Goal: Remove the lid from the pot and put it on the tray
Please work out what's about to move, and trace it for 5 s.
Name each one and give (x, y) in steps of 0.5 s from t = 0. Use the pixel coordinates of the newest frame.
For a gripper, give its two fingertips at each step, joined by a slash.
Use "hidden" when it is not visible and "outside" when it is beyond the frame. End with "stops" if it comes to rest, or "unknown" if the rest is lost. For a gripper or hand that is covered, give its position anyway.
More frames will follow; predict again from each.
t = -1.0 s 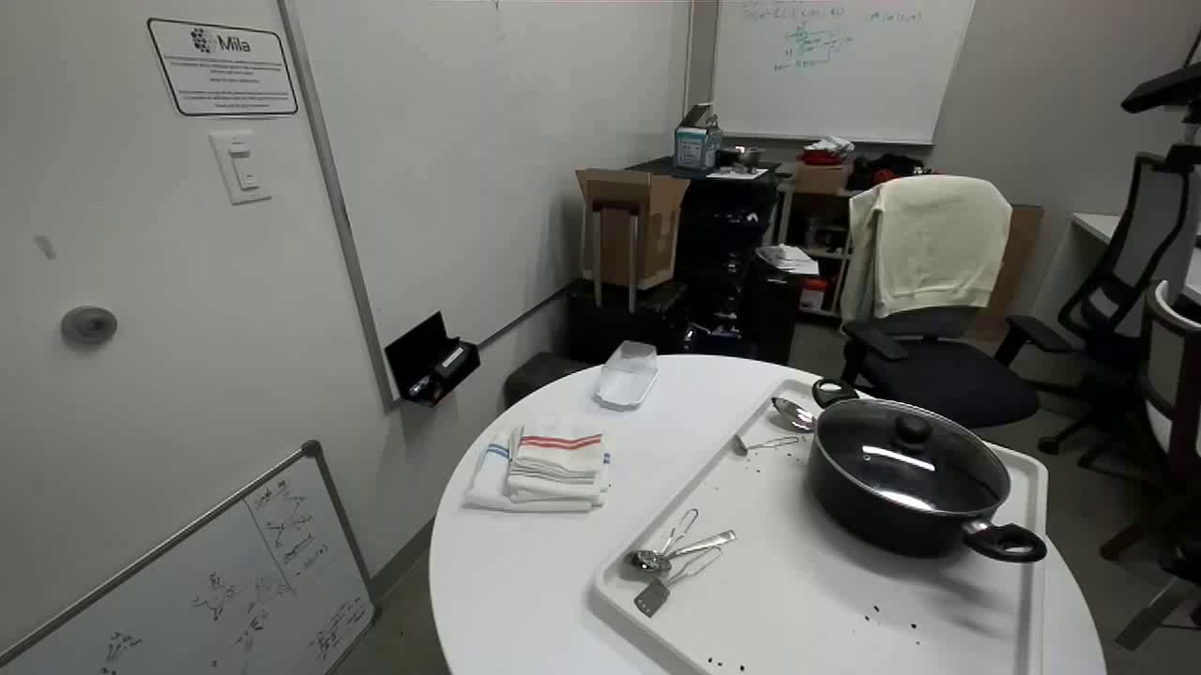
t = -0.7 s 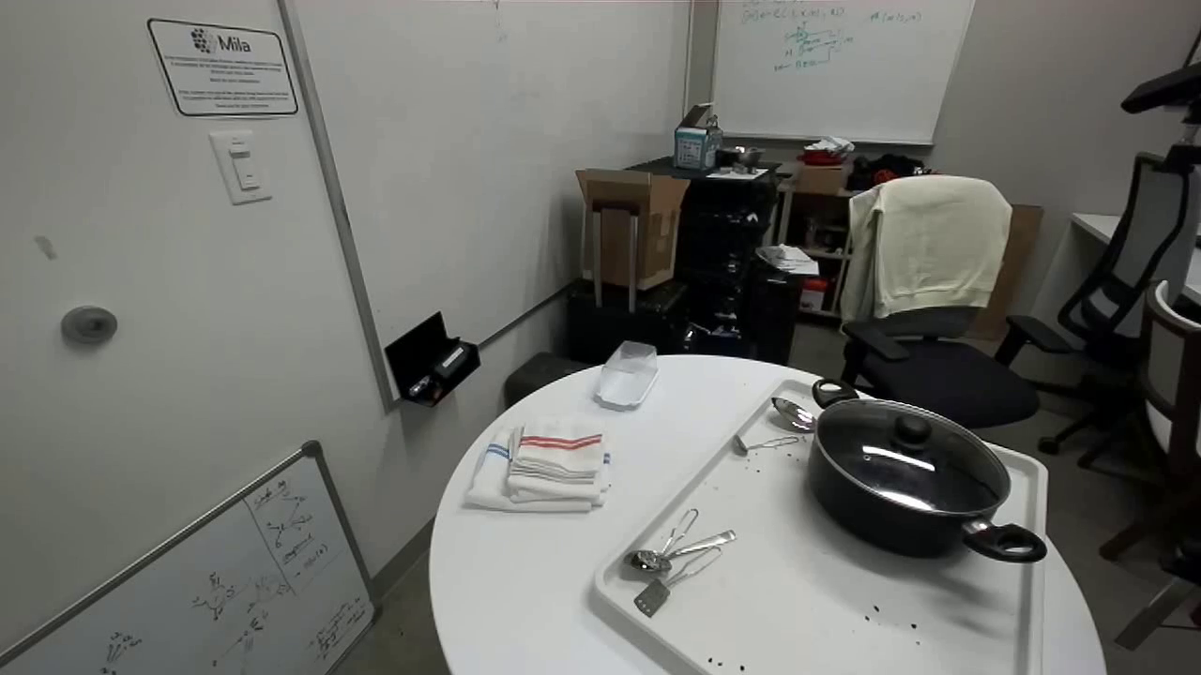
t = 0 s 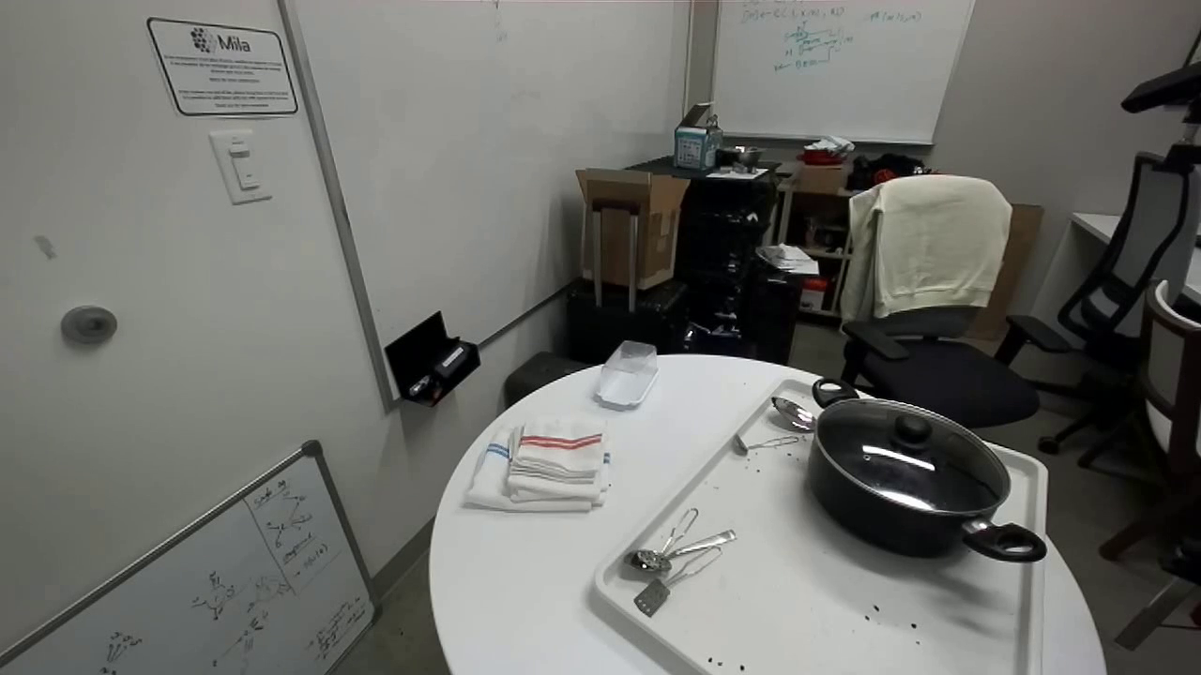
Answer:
gripper: outside (1195, 148)/(1181, 163) (1098, 239)/(1077, 255) (1028, 284)/(1002, 300) (988, 326)/(959, 345) (967, 369)/(936, 389) (950, 393)/(919, 415) (936, 411)/(906, 434) (926, 420)/(898, 442) (915, 427)/(900, 439) (916, 425)/(901, 438)

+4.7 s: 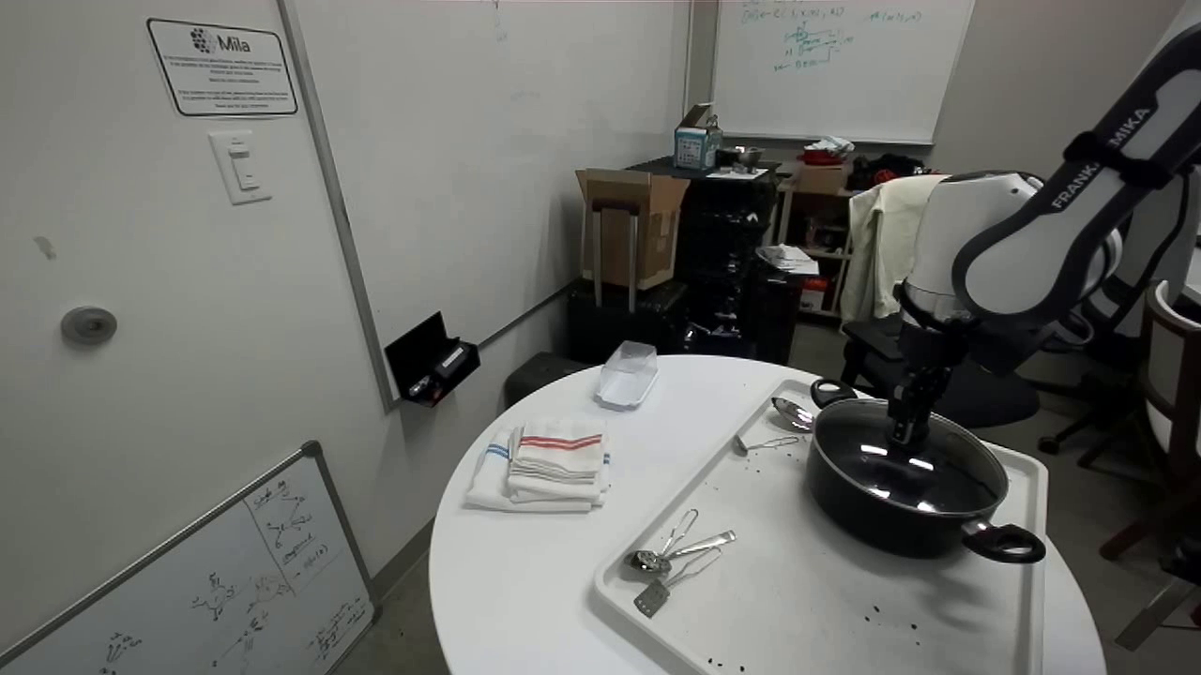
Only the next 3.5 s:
glass pot lid with black knob: (910, 454) (912, 445) (911, 463) (910, 483) (904, 537) (889, 573) (870, 595) (860, 608)
gripper: (915, 427)/(900, 439) (917, 417)/(902, 429) (920, 406)/(907, 419) (911, 439)/(905, 459) (894, 486)/(895, 516) (881, 528)/(885, 564) (861, 552)/(863, 586) (857, 573)/(857, 607)

